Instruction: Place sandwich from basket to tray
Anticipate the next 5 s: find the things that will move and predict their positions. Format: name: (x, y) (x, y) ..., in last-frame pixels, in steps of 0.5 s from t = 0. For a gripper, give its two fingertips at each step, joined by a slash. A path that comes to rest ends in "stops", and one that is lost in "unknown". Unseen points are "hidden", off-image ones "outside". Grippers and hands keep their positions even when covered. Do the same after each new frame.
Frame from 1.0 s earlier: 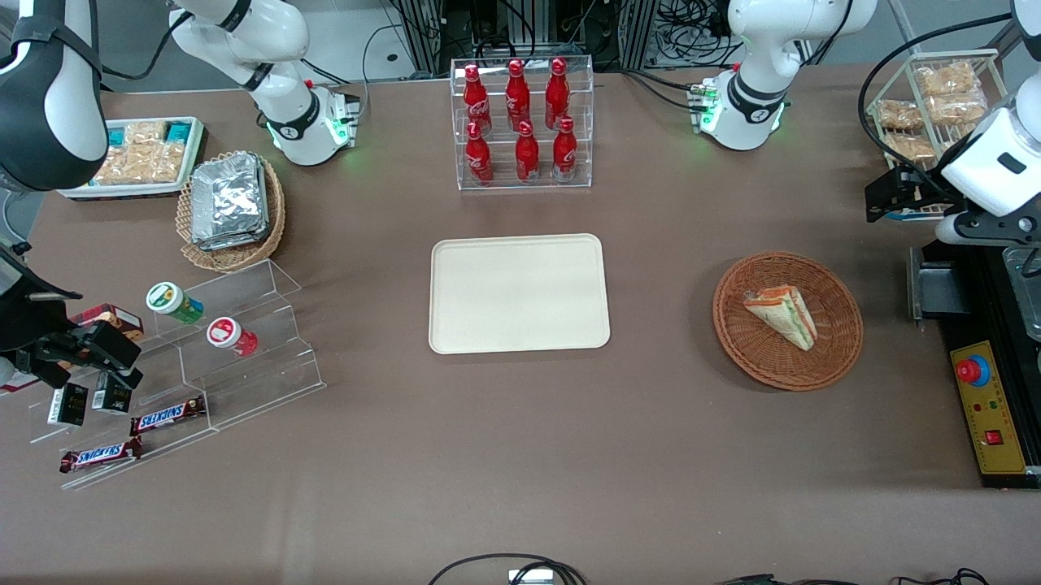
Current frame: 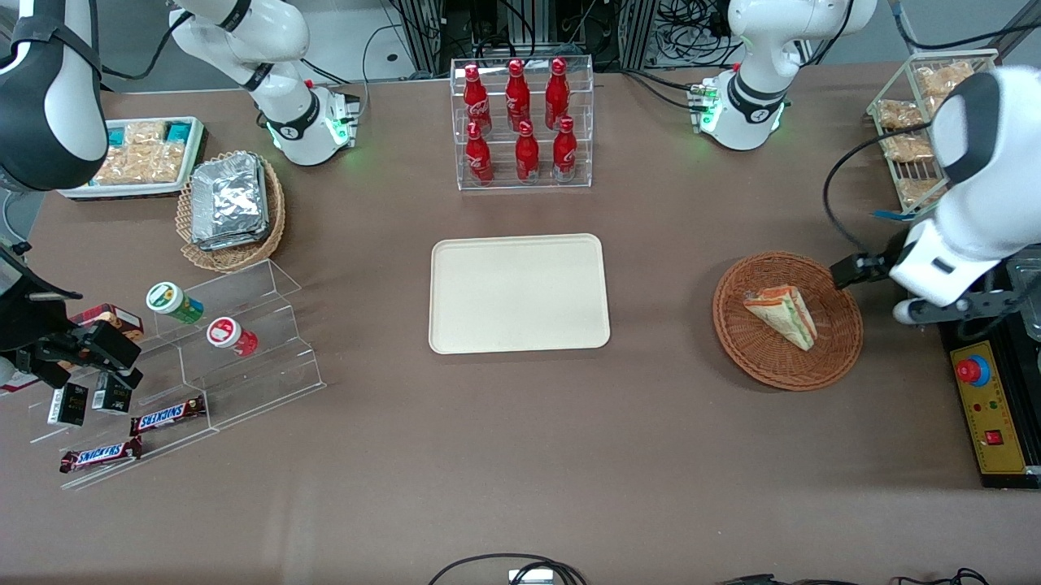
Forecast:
wrapped triangular sandwich: (784, 314) (784, 314) (784, 314) (784, 314) (786, 313) (796, 312) (806, 311) (797, 310) (725, 311) (665, 295) (631, 290)
gripper: (840, 284)/(899, 277) (802, 305)/(848, 289) (786, 309)/(825, 288) (768, 313)/(803, 291) (772, 315)/(804, 293) (779, 313)/(793, 301) (791, 310)/(799, 305) (799, 298)/(808, 294) (715, 284)/(726, 284) (653, 264)/(664, 265) (599, 253)/(609, 255)

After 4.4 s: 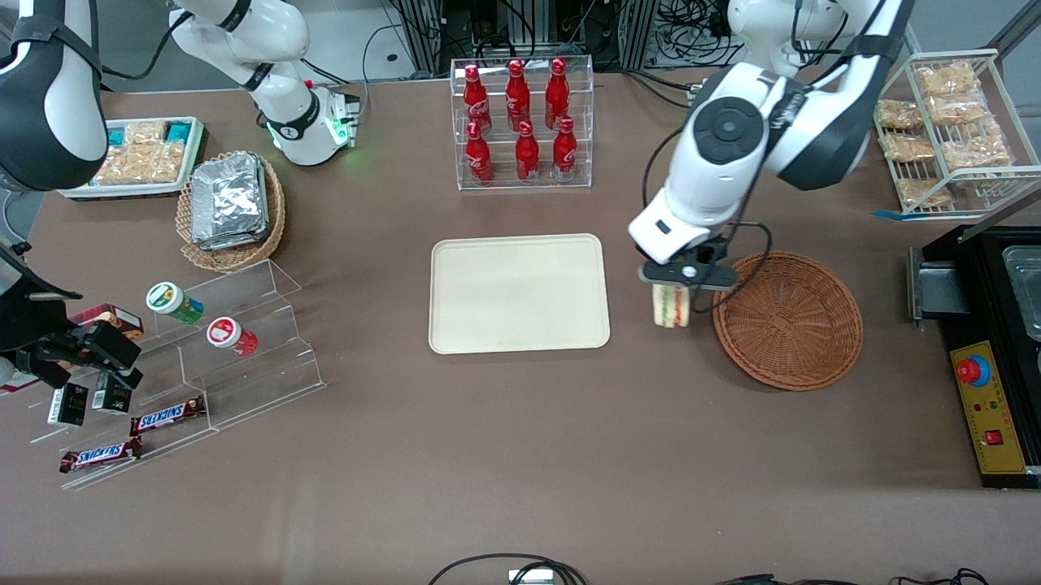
wrapped triangular sandwich: (672, 296) (638, 291) (605, 286) (573, 281) stops
gripper: (665, 267)/(676, 268) (607, 254)/(617, 256) (575, 260)/(584, 261) (568, 270)/(577, 270) (563, 270)/(580, 271) (548, 275)/(589, 277) (562, 304)/(607, 299) (635, 337)/(684, 319) (716, 341)/(767, 317) (795, 309)/(855, 291) (861, 258)/(928, 249)

